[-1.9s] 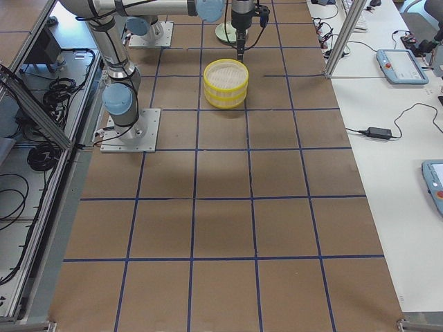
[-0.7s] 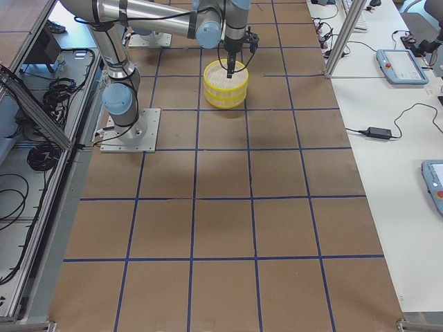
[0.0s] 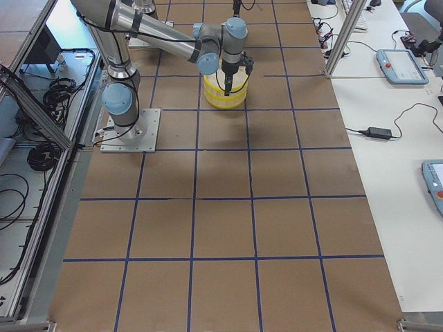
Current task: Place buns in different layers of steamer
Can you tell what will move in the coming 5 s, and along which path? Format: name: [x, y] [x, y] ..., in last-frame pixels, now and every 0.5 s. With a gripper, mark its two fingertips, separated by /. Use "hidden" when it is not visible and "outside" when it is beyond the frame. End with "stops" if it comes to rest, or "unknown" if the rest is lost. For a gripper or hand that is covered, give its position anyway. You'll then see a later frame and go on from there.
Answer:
yellow steamer layer: [226, 79] [227, 78] [227, 77] [231, 74] [235, 71] [236, 70] [235, 70] [233, 73] stops
robot's left gripper: [233, 9]/[234, 18] [233, 9]/[233, 18] [231, 11]/[230, 20] [229, 15]/[227, 24] [226, 20]/[223, 27] [226, 23]/[224, 28] [227, 21]/[227, 22] [231, 31]/[230, 31] [227, 58]/[227, 58] [229, 72]/[230, 73] [235, 58]/[238, 64]
robot's right gripper: [227, 82]/[227, 95] [227, 89]/[227, 96] [227, 91]/[227, 92] [232, 84]/[232, 86] [236, 83]/[236, 84] [237, 81]/[237, 83] [237, 83]/[237, 84] [232, 89]/[232, 90] stops

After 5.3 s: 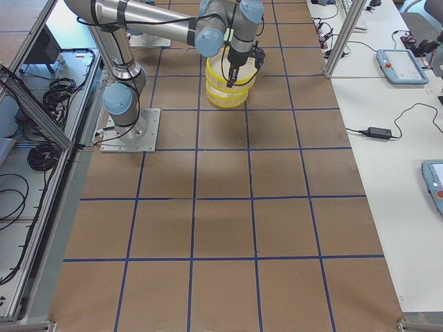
robot's left gripper: [240, 39]/[243, 47] [242, 22]/[246, 31] [236, 23]/[241, 31] [235, 28]/[238, 33] [240, 25]/[240, 26] [242, 20]/[243, 21] stops

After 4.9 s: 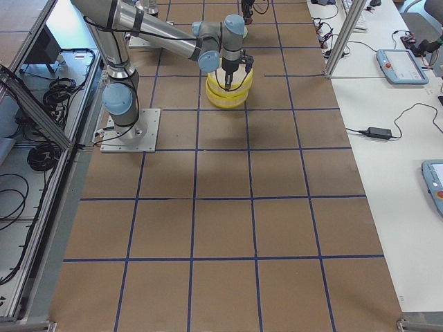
brown bun: [247, 21] [247, 14] [246, 9] [245, 5] [244, 2] hidden hidden hidden hidden hidden [228, 71]
robot's left gripper: [243, 20]/[244, 21] [244, 16]/[245, 16] [241, 3]/[241, 4] [240, 1]/[240, 2] [240, 1]/[240, 2] [240, 1]/[240, 2] [237, 13]/[237, 14] [227, 46]/[228, 46] [228, 57]/[229, 61] [232, 37]/[235, 46] [232, 16]/[236, 25]
robot's right gripper: [228, 89]/[227, 90] [225, 91]/[225, 93] [225, 92]/[225, 93] [225, 93]/[225, 94] [225, 93]/[226, 94] [226, 91]/[226, 94] [234, 77]/[235, 88] [240, 70]/[241, 84] [239, 61]/[240, 74] [237, 57]/[237, 71] [237, 56]/[237, 70]

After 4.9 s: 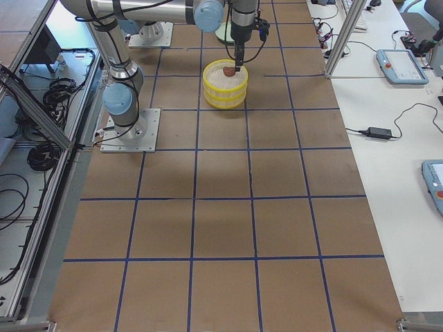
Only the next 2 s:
robot's left gripper: [232, 23]/[236, 32] outside/[233, 3] outside stops

